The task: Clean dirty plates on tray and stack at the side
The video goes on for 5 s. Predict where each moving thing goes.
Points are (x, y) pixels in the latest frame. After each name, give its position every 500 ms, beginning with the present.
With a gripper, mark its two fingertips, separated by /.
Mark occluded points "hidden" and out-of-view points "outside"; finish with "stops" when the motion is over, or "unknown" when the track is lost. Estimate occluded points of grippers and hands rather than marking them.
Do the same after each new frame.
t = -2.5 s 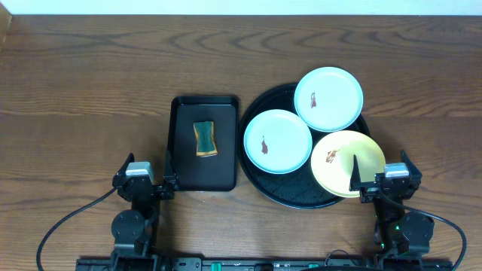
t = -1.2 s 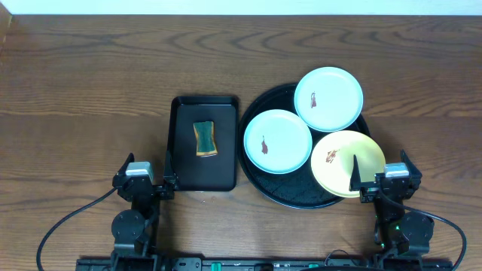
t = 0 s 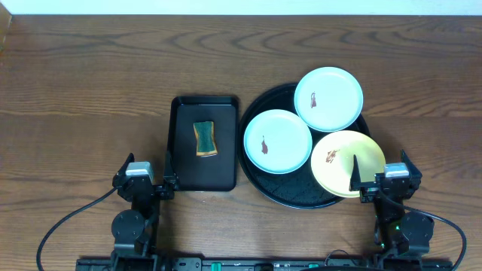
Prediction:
robot's left gripper: (132, 156)/(166, 153) (132, 156)/(166, 153) (132, 156)/(166, 153) (129, 153)/(164, 150) (121, 143)/(160, 143) (145, 125)/(179, 124) (163, 134)/(185, 132) (163, 134)/(185, 132) (163, 134)/(185, 132) (163, 134)/(185, 132) (168, 137)/(190, 133)
robot's right gripper: (356, 155)/(400, 151) (356, 155)/(400, 151) (356, 155)/(400, 151) (352, 156)/(394, 152) (366, 130)/(412, 130) (339, 124)/(356, 125) (311, 134)/(321, 133) (308, 139)/(317, 138) (307, 138)/(311, 138) stops

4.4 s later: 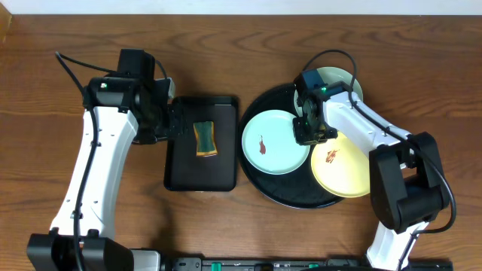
robot's left gripper: (163, 134)/(185, 132) (166, 136)/(188, 133) (183, 137)/(205, 135) (184, 141)/(205, 139) (194, 141)/(215, 140) (196, 147)/(215, 147) (196, 147)/(217, 146) (199, 137)/(213, 137) (200, 128)/(214, 127) (193, 138)/(214, 137) (189, 134)/(218, 133)

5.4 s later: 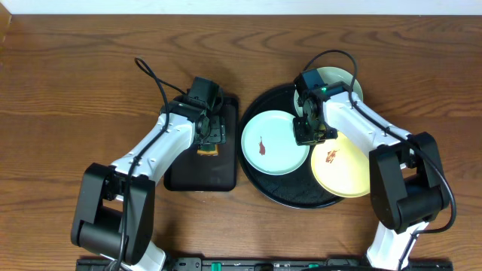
green and yellow sponge: (207, 139) (207, 139) (207, 139) (207, 139) (207, 139) (205, 138) (201, 137) (198, 136) (200, 131) (212, 123) (203, 123)
robot's left gripper: (189, 136)/(216, 135) (191, 137)/(215, 136) (192, 141)/(214, 140) (195, 139)/(212, 138) (196, 140)/(213, 138) (204, 139)/(206, 139) (197, 134)/(198, 134) (191, 131)/(192, 131) (197, 133)/(199, 133) (209, 121)/(211, 121) (199, 121)/(200, 121)

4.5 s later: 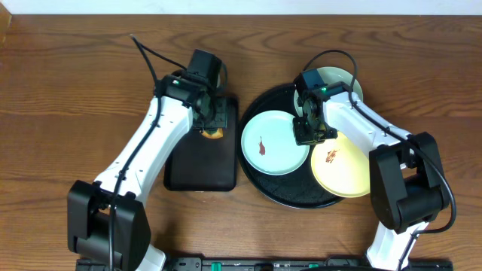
green and yellow sponge: (212, 123) (203, 123) (209, 123) (215, 123) (236, 125) (256, 131) (253, 141) (260, 145) (265, 137) (239, 121) (202, 128)
robot's left gripper: (209, 121)/(211, 121) (199, 121)/(200, 121) (215, 120)/(217, 120) (216, 118)/(217, 118) (218, 120)/(220, 120) (257, 129)/(258, 129) (250, 140)/(252, 140) (256, 143)/(258, 143) (277, 146)/(279, 146) (221, 98)/(223, 97) (201, 135)/(202, 135)

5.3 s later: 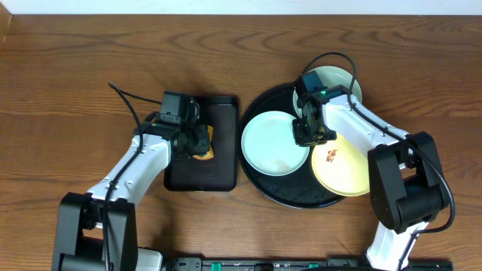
light blue plate: (275, 143) (275, 143) (275, 143) (278, 140) (296, 123) (306, 115) (296, 105) (342, 101) (388, 97) (424, 97) (419, 117)
robot's left gripper: (198, 144)/(204, 143) (185, 143)/(211, 140) stops
robot's right gripper: (306, 141)/(311, 141) (304, 142)/(314, 141) (308, 142)/(308, 142) (311, 134)/(311, 134) (331, 113)/(331, 113) (337, 106)/(337, 106) (325, 108)/(325, 108) (316, 112)/(316, 112) (357, 101)/(357, 101) (471, 122)/(471, 122) (448, 134)/(454, 141)

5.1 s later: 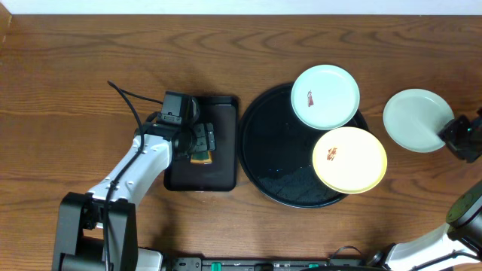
light blue plate: (325, 96) (325, 96) (325, 96) (325, 96) (321, 97) (308, 107) (296, 118) (287, 122) stops
robot's left gripper: (183, 143)/(211, 139) (183, 143)/(211, 139) (183, 143)/(211, 139) (183, 143)/(211, 139) (183, 143)/(211, 139) (183, 143)/(211, 139) (183, 143)/(211, 139) (183, 143)/(211, 139) (187, 143)/(211, 140) (199, 150)/(202, 150) (197, 158)/(202, 158)
robot's right gripper: (442, 134)/(450, 144) (389, 87)/(407, 90) (357, 75)/(373, 73) (354, 84)/(360, 83) (356, 91)/(356, 91) (338, 105)/(338, 105) (323, 118)/(323, 118) (321, 120)/(325, 120) (317, 123)/(320, 123) stops

